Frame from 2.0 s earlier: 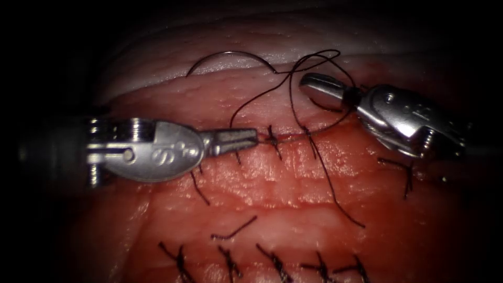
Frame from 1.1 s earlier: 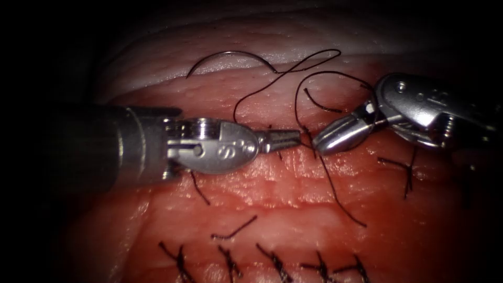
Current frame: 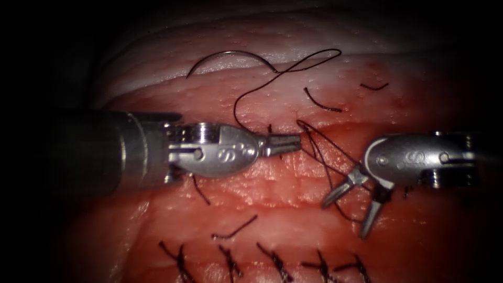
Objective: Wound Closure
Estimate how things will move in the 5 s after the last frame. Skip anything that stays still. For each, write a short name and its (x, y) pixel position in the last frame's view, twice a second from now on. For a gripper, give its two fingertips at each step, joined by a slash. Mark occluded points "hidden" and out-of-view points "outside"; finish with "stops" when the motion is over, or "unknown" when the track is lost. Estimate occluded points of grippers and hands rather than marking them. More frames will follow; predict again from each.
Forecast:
curved suture needle: (231, 57) (231, 57) (231, 57) (228, 60) (229, 59) (220, 72) (193, 106) (178, 127) stops
long black suture thread: (299, 124) (302, 126) (306, 116) (294, 146) (287, 170) (284, 182) (283, 181) (284, 179) (287, 174) (291, 145) (292, 125)
short black suture piece: (336, 197) (334, 193) (308, 132) (299, 106) (305, 91) (310, 80) (314, 76) (319, 74) (328, 73) stops
left gripper: (301, 138)/(301, 147) (298, 147)/(298, 155) (296, 174)/(296, 182) (282, 238)/(282, 248) outside outside outside outside (307, 267)/(304, 278) (309, 140)/(308, 152) (306, 65)/(305, 76)
right gripper: (364, 237)/(323, 206) (340, 214)/(329, 205) (318, 153)/(314, 146) (311, 111)/(308, 104) (307, 86)/(304, 78) (307, 70)/(305, 61) (314, 62)/(312, 54) (323, 61)/(323, 44) (337, 66)/(341, 28) (328, 88)/(331, 68) (309, 97)/(311, 89)

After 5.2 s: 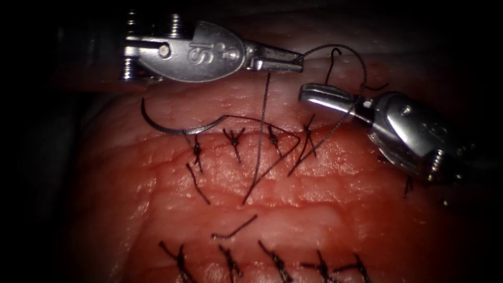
long black suture thread: (292, 121) (296, 138) (300, 154) (298, 152) (296, 150) (294, 149) (285, 127) (270, 92) (277, 75) (280, 71) (282, 74)
short black suture piece: (329, 73) (329, 73) (329, 73) (327, 74) (326, 75) (325, 75) (331, 113) (322, 132) (320, 154) (321, 165) (328, 170)
left gripper: (303, 57)/(303, 68) (316, 107)/(315, 117) (329, 156)/(327, 166) (329, 151)/(327, 160) (329, 146)/(327, 154) (329, 141)/(327, 149) (293, 77)/(292, 86) outside outside outside outside
right gripper: (299, 97)/(302, 88) (305, 99)/(309, 91) (311, 101)/(317, 94) (311, 85)/(317, 78) (311, 69)/(317, 62) (311, 53)/(317, 46) (315, 93)/(321, 86) (312, 131)/(318, 124) (311, 156)/(317, 149) (312, 170)/(318, 163) (314, 190)/(330, 169)

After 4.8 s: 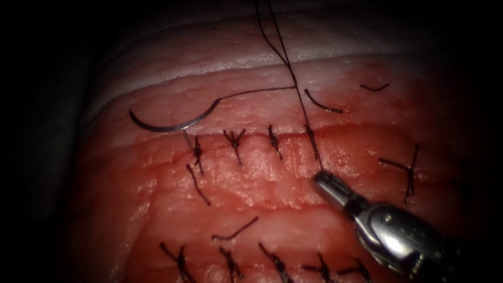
long black suture thread: (281, 72) (285, 78) (281, 80) (274, 93) (267, 99) (265, 105) (263, 112) (262, 122) (260, 129) (264, 122) (278, 99)
short black suture piece: (322, 170) (336, 171) (337, 172) (338, 173) (339, 173) (339, 173) (340, 173) (340, 178) stops
left gripper: outside outside (219, 21)/(220, 31) (200, 52)/(201, 65) (194, 52)/(194, 66) (199, 64)/(199, 79) (206, 81)/(207, 98) (210, 104)/(211, 122) (211, 124)/(211, 142) (211, 116)/(211, 131) (230, 69)/(231, 86)
right gripper: (314, 180)/(320, 172) (314, 205)/(346, 165) (349, 179)/(380, 141) (339, 135)/(368, 98) (306, 126)/(335, 87) (283, 120)/(312, 83) (263, 113)/(292, 78) (263, 107)/(288, 78) (267, 99)/(283, 82) (285, 103)/(301, 83) (323, 129)/(356, 91)

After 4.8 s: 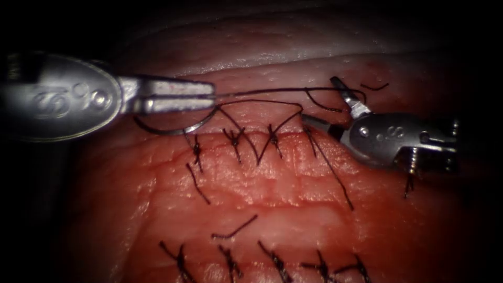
long black suture thread: (270, 109) (291, 83) (297, 64) (284, 60) (262, 65) (242, 72) stops
short black suture piece: (339, 181) (339, 182) (340, 182) (340, 182) (340, 183) (339, 184) (339, 183) (340, 182) (340, 182) (335, 181) (324, 178)
left gripper: (215, 89)/(215, 103) (253, 39)/(256, 61) (267, 14)/(270, 33) (246, 13)/(249, 22) (208, 12)/(212, 40) (168, 40)/(173, 103) (235, 109)/(244, 174) (344, 179)/(341, 226) (353, 181)/(348, 223) (350, 182)/(347, 208) (333, 176)/(333, 183)
right gripper: (302, 117)/(332, 78) (354, 148)/(392, 110) (386, 168)/(427, 132) (385, 172)/(425, 137) (385, 175)/(424, 141) (388, 178)/(424, 143) (390, 182)/(422, 140) (392, 183)/(423, 134) (397, 182)/(428, 133) (387, 179)/(414, 129) (358, 173)/(375, 121)

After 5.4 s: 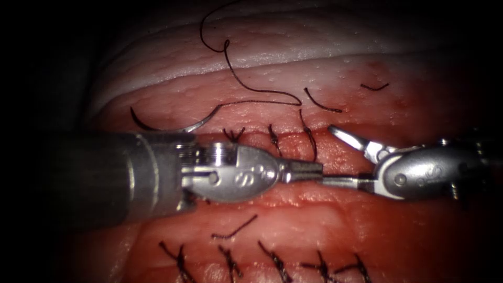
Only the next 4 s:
short black suture piece: (314, 173) (313, 174) (312, 175) (313, 177) (304, 193) (306, 199) (311, 196) stops
left gripper: (323, 167)/(322, 175) (325, 170)/(324, 178) (327, 173)/(327, 181) (330, 178)/(330, 186) (323, 199)/(323, 207) (326, 208)/(323, 247) (292, 176)/(289, 237) (226, 128)/(226, 189) (160, 80)/(163, 141)
right gripper: (320, 181)/(330, 128) (302, 171)/(300, 120) (284, 159)/(275, 115) (269, 140)/(269, 127) (284, 162)/(289, 129) (341, 173)/(351, 123) (368, 158)/(377, 104) (361, 139)/(367, 80) (354, 120)/(357, 57)

